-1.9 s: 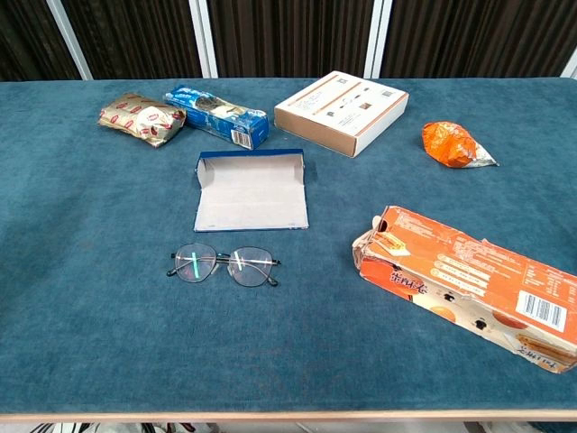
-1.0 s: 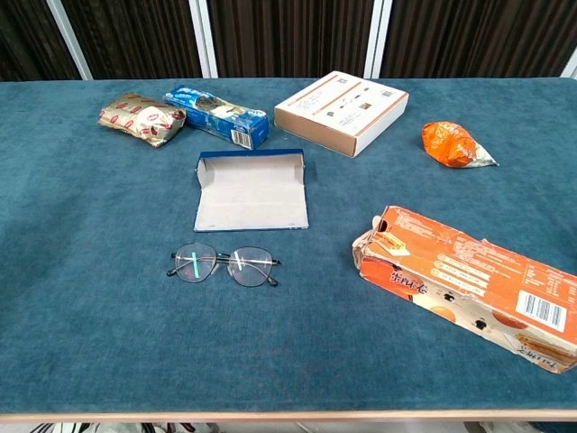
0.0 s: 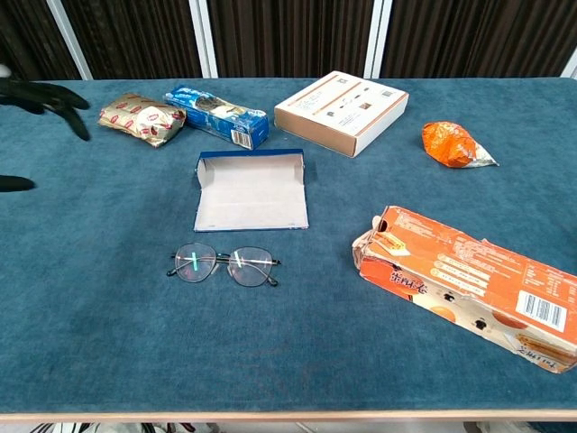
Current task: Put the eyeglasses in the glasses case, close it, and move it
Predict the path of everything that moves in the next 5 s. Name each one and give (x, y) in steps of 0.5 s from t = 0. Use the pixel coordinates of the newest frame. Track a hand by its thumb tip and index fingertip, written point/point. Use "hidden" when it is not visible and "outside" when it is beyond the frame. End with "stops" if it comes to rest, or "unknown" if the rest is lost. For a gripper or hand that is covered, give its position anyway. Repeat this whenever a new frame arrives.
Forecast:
wire-frame eyeglasses: (224, 265) (224, 265) (224, 265) (224, 265) (224, 265) (224, 265) (223, 265) (222, 265) (220, 264) (220, 255) (228, 226)
five-fingered robot hand: (33, 185)/(87, 139) (171, 215)/(200, 191) (208, 235)/(226, 221) (217, 253)/(229, 243) (223, 258)/(228, 253) (222, 258)/(225, 254) (223, 256)/(223, 254) (223, 258)/(223, 255) (222, 256)/(222, 254) (220, 248)/(221, 246) (225, 219)/(227, 216)

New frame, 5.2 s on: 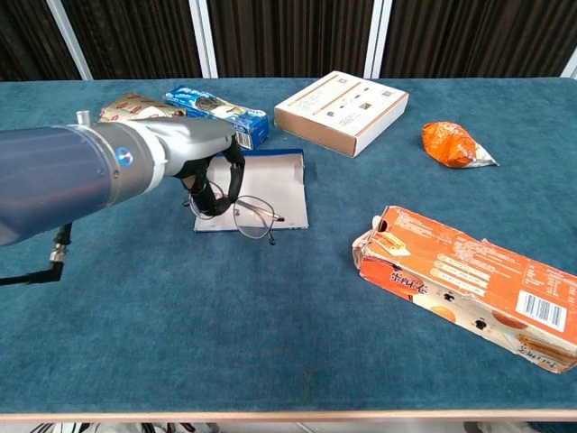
wire-frame eyeglasses: (233, 210) (247, 175) (249, 154) (261, 160) (256, 161) (248, 163) (246, 169) (245, 169) (244, 169) (249, 174) (249, 174)
five-fingered robot hand: (229, 202)/(232, 199) (242, 174)/(246, 169) (243, 155)/(248, 152) (259, 160)/(261, 154) (254, 162)/(258, 157) (247, 165)/(251, 160) (245, 171)/(248, 165) (244, 171)/(247, 166) (245, 170)/(247, 163) (250, 172)/(252, 160) (240, 153)/(245, 133)

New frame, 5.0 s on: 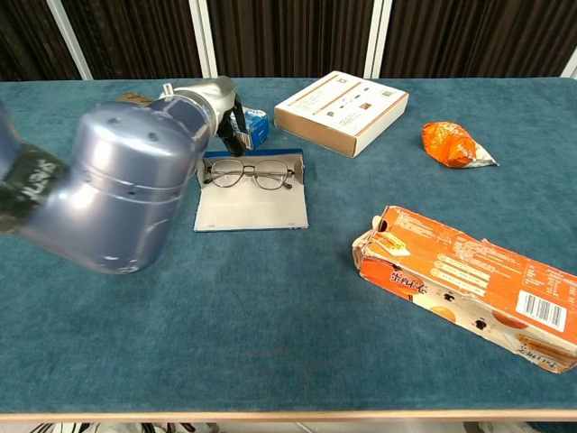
five-fingered robot hand: (240, 153)/(245, 133) (225, 170)/(236, 139) (228, 181)/(248, 130) (230, 200)/(247, 159) (229, 202)/(243, 162) (233, 207)/(248, 167) (237, 210)/(251, 170) (238, 210)/(251, 171) (242, 207)/(253, 167) (243, 201)/(253, 166) (249, 209)/(262, 167)

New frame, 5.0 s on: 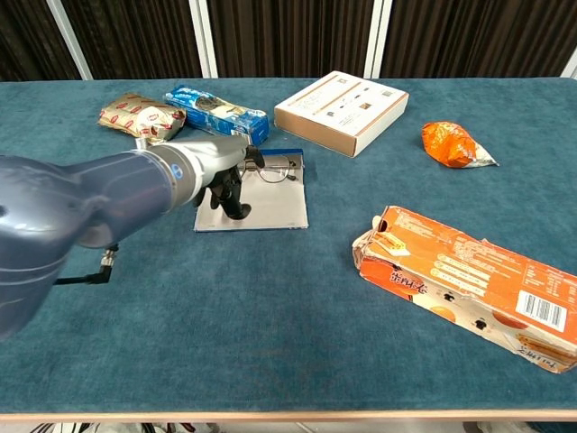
wire-frame eyeglasses: (252, 170) (252, 170) (252, 170) (252, 170) (252, 170) (252, 169) (252, 168) (254, 165) (256, 161) stops
dark blue glasses case: (252, 190) (252, 190) (252, 190) (252, 190) (252, 190) (252, 190) (252, 189) (252, 184) (252, 175) (254, 166) (255, 166)
five-fingered robot hand: (249, 209)/(262, 167) (222, 216)/(243, 140) (232, 208)/(255, 123) (241, 229)/(270, 145) (241, 234)/(274, 150) (240, 237)/(272, 156) (242, 235)/(273, 155) (240, 227)/(270, 147) (236, 212)/(265, 140) (231, 188)/(255, 138) (235, 184)/(246, 154)

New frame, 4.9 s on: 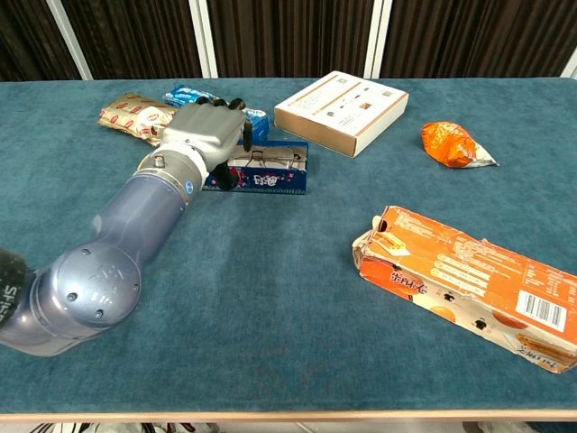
wire-frame eyeglasses: (257, 160) (257, 160) (257, 160) (257, 160) (254, 164) (240, 180) hidden hidden hidden hidden hidden
dark blue glasses case: (255, 166) (254, 167) (254, 167) (254, 167) (251, 171) (234, 186) (231, 184) (243, 187) (254, 184) (261, 183) (267, 184)
five-fingered robot hand: (235, 182)/(247, 150) (234, 191)/(243, 172) (225, 192)/(235, 174) (221, 195)/(229, 182) (219, 189)/(225, 179) (192, 189)/(198, 179) (199, 170)/(205, 161) (215, 171)/(220, 161) (224, 166)/(231, 154) (234, 164)/(241, 151) (242, 162)/(248, 149)

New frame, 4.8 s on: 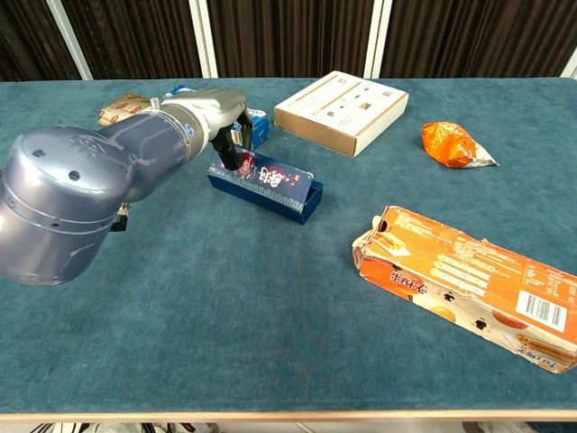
five-fingered robot hand: (240, 164)/(246, 152) (244, 160)/(252, 146) (251, 162)/(259, 148) (257, 162)/(267, 118) (245, 172)/(272, 118) (242, 189)/(275, 139) (247, 195)/(280, 155) (250, 192)/(279, 160) (246, 190)/(279, 148) (207, 169)/(248, 106) (155, 136)/(196, 61)

